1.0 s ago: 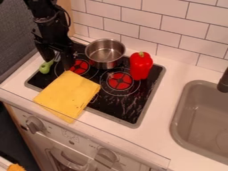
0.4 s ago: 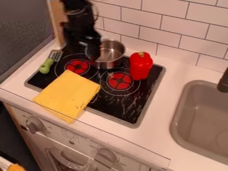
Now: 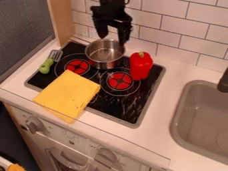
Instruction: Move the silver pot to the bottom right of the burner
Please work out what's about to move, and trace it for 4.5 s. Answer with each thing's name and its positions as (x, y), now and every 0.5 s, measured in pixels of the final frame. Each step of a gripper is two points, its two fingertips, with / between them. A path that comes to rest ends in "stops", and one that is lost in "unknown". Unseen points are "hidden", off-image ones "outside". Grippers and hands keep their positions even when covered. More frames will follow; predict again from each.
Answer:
silver pot: (105, 54) (105, 54) (105, 54) (104, 53) (100, 38) (93, 54) (111, 84) (119, 107) (120, 112) (120, 112)
black robot gripper: (102, 37)/(122, 45) (107, 49)/(125, 55) (113, 60)/(128, 66) (117, 62)/(122, 65) (115, 43)/(119, 45) (116, 63)/(120, 65) (131, 96)/(136, 99) (135, 122)/(141, 127) (131, 127)/(144, 135) (124, 99)/(152, 117)

